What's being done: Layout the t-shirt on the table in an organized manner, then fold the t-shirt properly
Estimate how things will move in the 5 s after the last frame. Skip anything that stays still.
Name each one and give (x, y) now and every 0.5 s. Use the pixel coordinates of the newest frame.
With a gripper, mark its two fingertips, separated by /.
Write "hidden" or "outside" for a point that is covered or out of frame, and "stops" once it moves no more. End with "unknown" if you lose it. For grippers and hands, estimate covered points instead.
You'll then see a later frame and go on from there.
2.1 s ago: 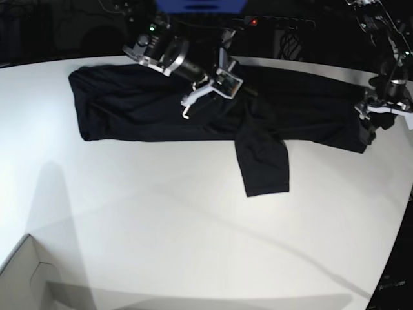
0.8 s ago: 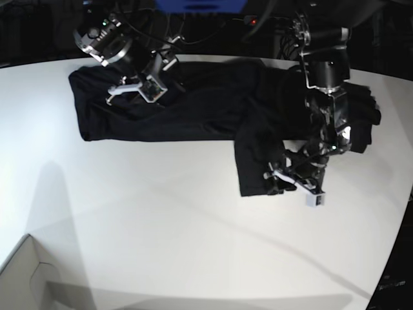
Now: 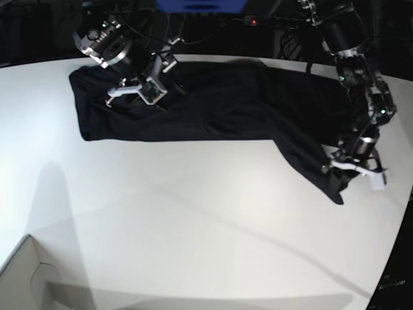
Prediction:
black t-shirt: (222, 107) (217, 106) (217, 105) (217, 105) (217, 105) (217, 105) (219, 105) (225, 106) (234, 107) (216, 105) (203, 105)
robot's left gripper: (338, 188)/(338, 188) (372, 143)/(372, 143) (369, 123)/(361, 130) (385, 121)/(371, 131) (390, 117)/(366, 131) (376, 120)/(352, 133) (363, 125)/(360, 127) (380, 128)/(378, 130) (363, 148)/(359, 149) (288, 136)/(284, 135) (237, 130)/(233, 127)
robot's right gripper: (181, 92)/(163, 106) (182, 91)/(164, 106) (181, 90)/(164, 104) (182, 89)/(164, 104) (183, 89)/(165, 103) (183, 89)/(165, 104) (182, 90)/(164, 105) (167, 93)/(149, 107) (135, 100)/(116, 110) stops

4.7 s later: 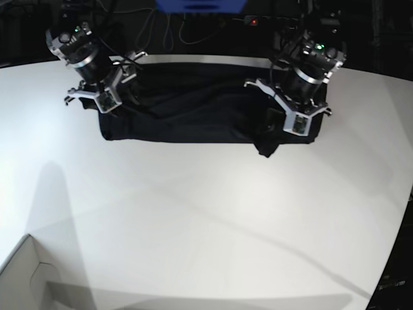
black t-shirt: (210, 105) (199, 105) (196, 105) (195, 105) (195, 105) (195, 105) (195, 105) (195, 105) (196, 105) (198, 105) (201, 105)
robot's left gripper: (268, 131)/(264, 129) (232, 133)/(228, 130) (221, 131)/(216, 128) (226, 139)/(210, 128) (256, 127)/(253, 126) (209, 98)/(209, 98) (206, 106)/(206, 106) (318, 137)/(318, 137) (340, 133)/(340, 133) stops
robot's right gripper: (134, 102)/(115, 113) (134, 102)/(115, 112) (134, 101)/(115, 112) (134, 101)/(115, 112) (134, 101)/(115, 112) (134, 102)/(115, 113) (123, 103)/(103, 112) (93, 114)/(68, 116) (97, 98)/(73, 100) (112, 100)/(89, 104) (101, 115)/(100, 115)

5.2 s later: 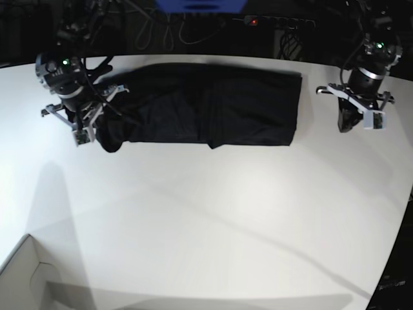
black t-shirt: (201, 106) (201, 106) (200, 105) (196, 105) (196, 105) (198, 105) (202, 107) (207, 110) (226, 109) (247, 107) (252, 107)
robot's left gripper: (340, 129)/(339, 129) (340, 129)/(339, 129) (340, 129)/(339, 129) (339, 125)/(339, 125) (340, 126)/(339, 126) (356, 125)/(356, 125) (373, 123)/(373, 123) (367, 115)/(367, 115) (353, 108)/(353, 108) (325, 112)/(325, 112) (303, 114)/(303, 114)
robot's right gripper: (96, 123)/(94, 123) (103, 118)/(101, 118) (113, 112)/(95, 116) (107, 113)/(89, 115) (105, 110)/(88, 111) (111, 111)/(98, 112) (100, 120)/(98, 120) (126, 135)/(124, 136) (220, 120)/(218, 121) (275, 113)/(274, 115) (288, 114)/(287, 117)

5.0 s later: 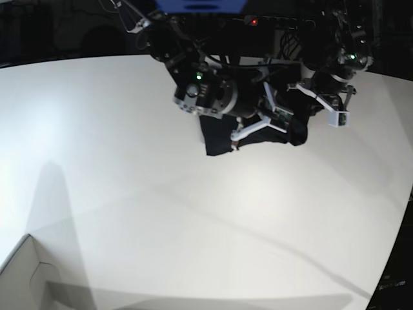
black t-shirt: (252, 107) (260, 107) (257, 106) (256, 105) (256, 105) (256, 105) (257, 105) (261, 103) stops
robot's left gripper: (303, 114)/(303, 114) (310, 110)/(310, 110) (314, 106)/(314, 106) (372, 101)/(372, 101) (379, 97)/(379, 97) (391, 97)/(391, 97) (391, 97)/(391, 97) (387, 88)/(387, 88) (382, 95)/(382, 95) (369, 98)/(346, 105) (321, 96)/(297, 103)
robot's right gripper: (288, 114)/(287, 117) (299, 114)/(297, 120) (300, 124)/(292, 139) (261, 117)/(260, 118) (299, 81)/(299, 82) (284, 113)/(283, 114) (270, 128)/(269, 129) (327, 109)/(327, 110) (302, 150)/(301, 150) (191, 137)/(190, 137) (150, 119)/(149, 120)

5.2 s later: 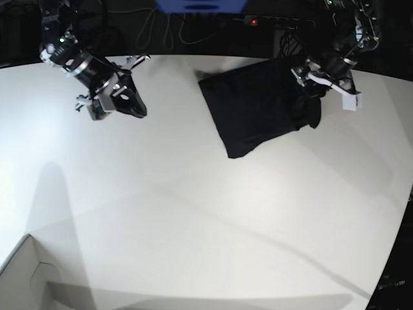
black t-shirt: (261, 103) (257, 106) (223, 143) (194, 136) (164, 128) (153, 127) (155, 130) (155, 132) (155, 134) stops
robot's left gripper: (310, 96)/(288, 103) (291, 112)/(286, 113) (238, 172)/(232, 168) (173, 163)/(172, 156) (141, 151)/(143, 144) (140, 168)/(147, 141) (145, 199)/(146, 167) (144, 197)/(142, 165) (155, 203)/(150, 173) (160, 196)/(150, 167) (173, 186)/(162, 159)
robot's right gripper: (142, 115)/(141, 116) (91, 116)/(90, 117) (21, 92)/(20, 92) (8, 64)/(7, 64) (12, 58)/(12, 58) (13, 57)/(12, 57) (20, 58)/(19, 58) (15, 53)/(14, 52) (15, 53)/(14, 53) (15, 58)/(14, 57) (24, 60)/(23, 60)

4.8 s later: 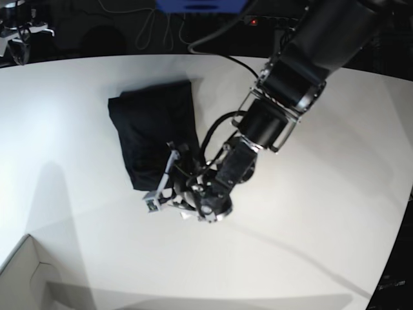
black t-shirt: (157, 134) (157, 134) (157, 134) (158, 136) (159, 143) (159, 143) (159, 145) (162, 146) (164, 151) (166, 161) (166, 158)
robot's left gripper: (176, 184)/(166, 158) (170, 197)/(155, 173) (166, 192)/(155, 170) (158, 185)/(157, 184) (148, 197)/(133, 174) (152, 195)/(137, 172) (153, 190)/(144, 176) (162, 192)/(162, 191) (162, 209)/(162, 209) (174, 224)/(162, 211) (171, 207)/(166, 200)
robot's right gripper: (20, 60)/(19, 60) (25, 61)/(24, 61) (28, 69)/(27, 69) (40, 81)/(39, 81) (46, 87)/(45, 87) (50, 96)/(49, 96) (94, 110)/(93, 111) (137, 154)/(136, 155) (147, 148)/(146, 148) (144, 146)/(143, 146) (144, 145)/(143, 146)

